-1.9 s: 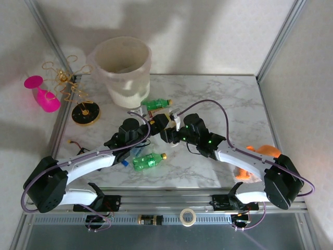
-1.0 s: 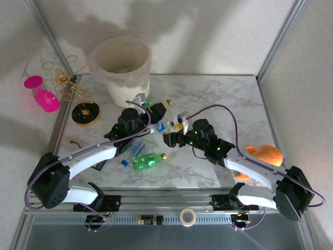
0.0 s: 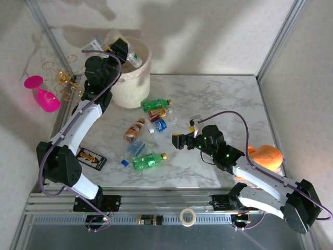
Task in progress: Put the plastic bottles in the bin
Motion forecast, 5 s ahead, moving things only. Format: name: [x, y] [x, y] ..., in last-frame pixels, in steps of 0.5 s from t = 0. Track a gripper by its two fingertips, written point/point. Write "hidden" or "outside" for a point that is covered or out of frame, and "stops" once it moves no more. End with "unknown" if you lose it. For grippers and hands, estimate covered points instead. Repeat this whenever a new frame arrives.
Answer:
clear plastic bottle: [122, 48] [128, 53] [133, 58] [135, 60] stops
green bottle with yellow cap: [148, 161] [148, 161] [148, 161] [148, 161] [148, 162] [148, 162] [149, 158] [153, 148] [157, 139] [165, 126] [166, 121]
brown coffee bottle: [134, 130] [134, 130] [134, 130] [134, 130] [134, 130] [134, 130] [134, 129] [132, 128] [130, 126] stops
robot's left gripper: [115, 43]/[122, 39] [111, 47]/[121, 40] [110, 47]/[124, 38] [115, 68]/[127, 61] [118, 105]/[130, 99] [118, 111]/[130, 104] [118, 112]/[130, 105] [119, 113]/[129, 105] [123, 111]/[133, 104] [140, 113]/[149, 108] [159, 118]/[169, 115]
robot's right gripper: [173, 135]/[189, 129] [173, 137]/[188, 131] [171, 139]/[186, 133] [159, 153]/[170, 142] [145, 158]/[153, 142] [144, 168]/[149, 151] [147, 170]/[150, 154] [147, 168]/[150, 156] [156, 153]/[161, 142] [165, 135]/[173, 128] [165, 131]/[173, 124]

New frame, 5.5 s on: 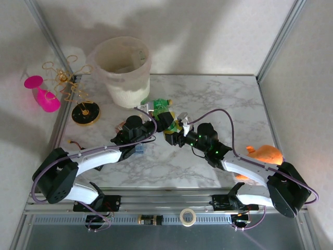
clear plastic bottle: [135, 60] [135, 60] [135, 60] [135, 60] [135, 60] [131, 66] [128, 68] stops
green bottle with yellow cap: [166, 119] [166, 115] [147, 80] [123, 54] [121, 52] [136, 64] stops
robot's left gripper: [168, 116]/[174, 114] [167, 108]/[173, 106] [146, 72]/[153, 70] [115, 43]/[122, 38] [115, 44]/[122, 37] [112, 45]/[125, 35] [114, 56]/[129, 49] [126, 110]/[141, 106] [122, 129]/[137, 122] [121, 139]/[137, 133] [125, 146]/[140, 141]
robot's right gripper: [164, 131]/[172, 124] [165, 133]/[177, 122] [171, 132]/[186, 123] [176, 132]/[192, 124] [180, 134]/[196, 127] [180, 134]/[197, 127] [178, 134]/[194, 128] [176, 128]/[193, 125] [177, 125]/[193, 123] [182, 124]/[199, 123] [186, 126]/[203, 126]

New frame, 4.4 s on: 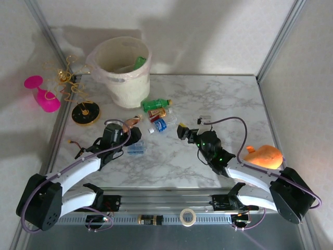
water bottle with blue cap: [132, 148] [135, 151] [143, 153] [145, 154] [147, 153] [149, 151] [150, 142] [154, 115] [144, 69] [135, 50] [132, 52]
robot's left gripper: [122, 137]/[137, 131] [123, 145]/[138, 139] [135, 152]/[149, 146] [137, 145]/[154, 145] [143, 154]/[159, 157] [143, 154]/[156, 157] [147, 150]/[156, 152] [152, 117]/[161, 119] [142, 68]/[152, 68] [129, 45]/[138, 43] [127, 54]/[136, 52]
robot's right gripper: [181, 124]/[198, 123] [186, 126]/[203, 126] [186, 126]/[203, 126] [187, 126]/[204, 126] [184, 128]/[200, 128] [183, 129]/[200, 128] [183, 127]/[200, 127] [183, 127]/[200, 126] [186, 129]/[202, 128] [190, 131]/[206, 131] [193, 132]/[209, 132]

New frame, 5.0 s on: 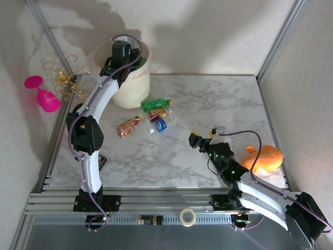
water bottle with blue cap: [132, 52] [125, 60] stops
blue-label bottle with white cap: [163, 124] [163, 124] [163, 124] [164, 124] [164, 125] [164, 125] [167, 127] [168, 127] [170, 127] [174, 125] [174, 124]
robot's left gripper: [127, 54]/[136, 52] [121, 57]/[139, 52] [119, 58]/[138, 53] [129, 104]/[144, 100] [126, 128]/[139, 122] [125, 126]/[138, 121] [131, 126]/[144, 121] [136, 127]/[148, 122] [138, 127]/[150, 124] [156, 128]/[166, 129] [167, 128]/[176, 130]
robot's right gripper: [193, 132]/[209, 132] [192, 133]/[209, 134] [186, 126]/[202, 129] [167, 124]/[181, 130] [159, 118]/[172, 127] [165, 117]/[177, 125] [169, 120]/[179, 126] [167, 119]/[178, 124] [170, 121]/[178, 125] [171, 114]/[178, 117] [170, 113]/[177, 115]

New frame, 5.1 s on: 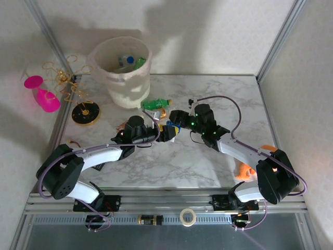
blue-label bottle with white cap: [174, 124] [176, 125] [157, 97] [138, 69] [119, 42] [116, 51] [114, 60] [112, 66] stops
robot's left gripper: [168, 127]/[177, 129] [172, 127]/[178, 128] [172, 125]/[178, 126] [159, 89]/[166, 89] [117, 46]/[125, 43] [109, 57]/[117, 52] [105, 57]/[120, 49] [109, 64]/[124, 58] [116, 105]/[130, 100] [116, 120]/[132, 115] [119, 122]/[135, 117]
robot's right gripper: [170, 114]/[177, 116] [171, 115]/[179, 118] [180, 107]/[192, 112] [188, 112]/[201, 117] [191, 114]/[205, 119] [193, 118]/[207, 123] [194, 119]/[207, 124] [190, 120]/[204, 125] [183, 121]/[197, 126] [181, 119]/[195, 123] [179, 118]/[193, 123]

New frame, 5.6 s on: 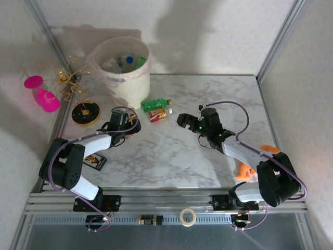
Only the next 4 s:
water bottle with blue cap: [125, 60] [125, 60] [125, 60] [125, 60] [125, 60] hidden hidden [130, 56] [132, 56]
brown coffee bottle: [131, 125] [133, 121] [136, 118] [140, 109] [145, 82] [132, 60] [124, 52] [124, 59] [124, 61]
robot's left gripper: [121, 127]/[137, 124] [124, 130]/[136, 127] [128, 130]/[137, 128] [138, 117]/[146, 116] [145, 85]/[153, 85] [125, 62]/[135, 60] [118, 59]/[128, 57] [113, 60]/[132, 56] [127, 84]/[144, 80]
robot's right gripper: [180, 118]/[193, 123] [181, 118]/[195, 123] [182, 118]/[196, 123] [182, 119]/[196, 124] [183, 122]/[196, 127] [184, 121]/[198, 126] [185, 122]/[198, 127] [185, 124]/[198, 129] [175, 119]/[189, 122]

